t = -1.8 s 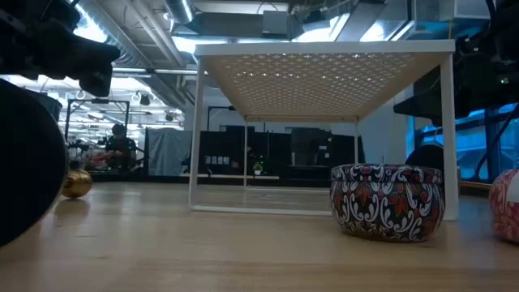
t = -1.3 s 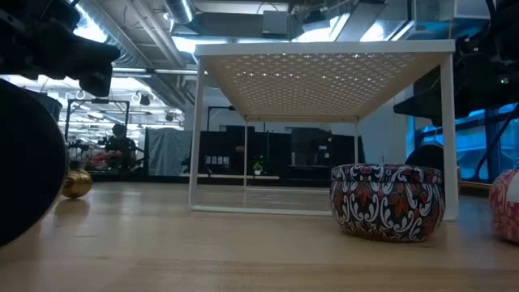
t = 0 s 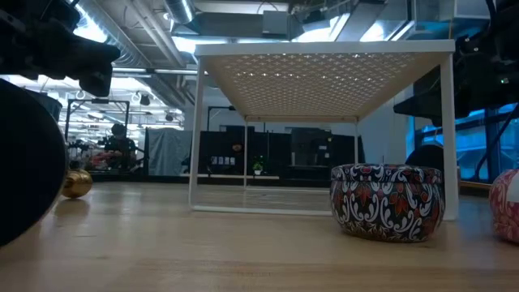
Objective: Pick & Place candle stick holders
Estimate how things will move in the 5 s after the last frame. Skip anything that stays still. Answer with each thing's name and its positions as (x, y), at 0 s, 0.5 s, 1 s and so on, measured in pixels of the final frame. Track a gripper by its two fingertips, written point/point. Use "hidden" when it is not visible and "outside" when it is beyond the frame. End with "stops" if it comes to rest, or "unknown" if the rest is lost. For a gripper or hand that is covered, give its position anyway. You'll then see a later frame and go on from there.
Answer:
robot's left gripper: (118, 54)/(117, 53) (118, 54)/(117, 53) (117, 54)/(117, 53) (118, 54)/(117, 53) (124, 40)/(124, 39) outside outside outside outside outside outside

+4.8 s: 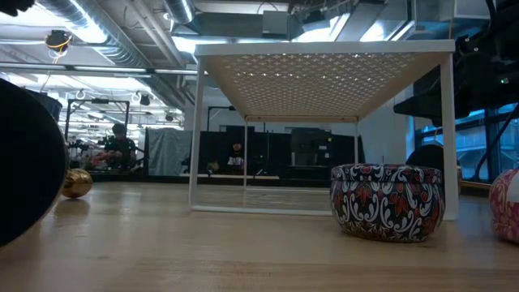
robot's left gripper: outside outside outside outside outside (4, 70)/outside (10, 71)/outside (28, 74)/outside (49, 72)/(6, 35) stops
robot's right gripper: (394, 110)/(394, 110) (394, 110)/(394, 110) (394, 110)/(394, 110) (394, 110)/(394, 110) (394, 110)/(394, 110) (394, 110)/(394, 110) (393, 47)/(393, 47) outside (400, 102)/(400, 102) (375, 121)/(375, 121) (355, 123)/(355, 123)

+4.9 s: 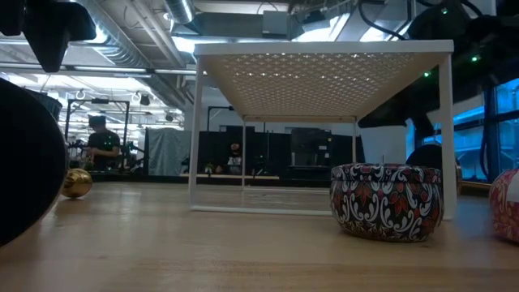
robot's left gripper: (51, 72)/(8, 36) (51, 71)/(4, 35) (50, 69)/(4, 34) (52, 61)/(2, 21) (44, 58)/outside (47, 53)/outside (54, 49)/outside (43, 45)/outside outside (15, 30)/outside (47, 51)/outside
robot's right gripper: (358, 125)/(358, 125) (354, 122)/(354, 122) (358, 57)/(358, 57) outside outside outside outside outside outside outside outside

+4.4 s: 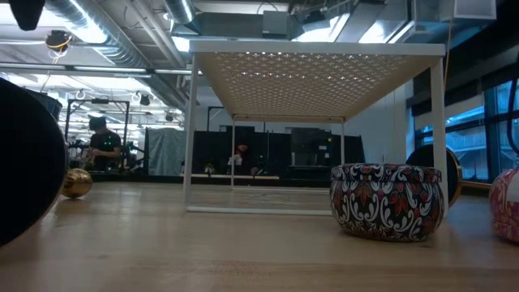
robot's left gripper: (19, 28)/outside (46, 36)/outside (72, 84)/(23, 66) (43, 72)/outside (32, 74)/(41, 56) (5, 84)/(5, 71) (3, 94)/outside (13, 101)/(3, 101) (13, 99)/(4, 102) (12, 99)/outside (9, 95)/outside

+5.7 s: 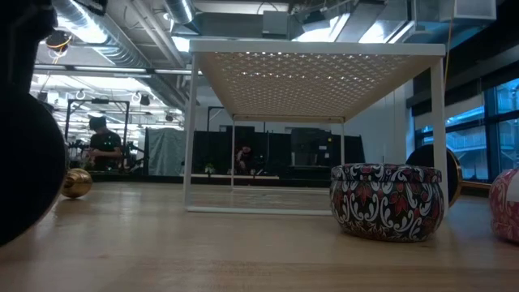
robot's left gripper: (16, 95)/outside outside (1, 110)/outside (9, 90)/(27, 64) outside outside outside outside outside outside outside

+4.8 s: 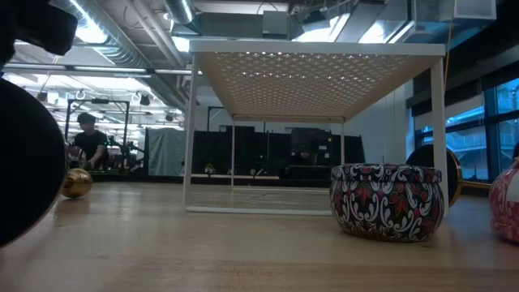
robot's left gripper: outside outside outside (9, 150)/(26, 139) (109, 26)/outside outside outside outside outside outside outside

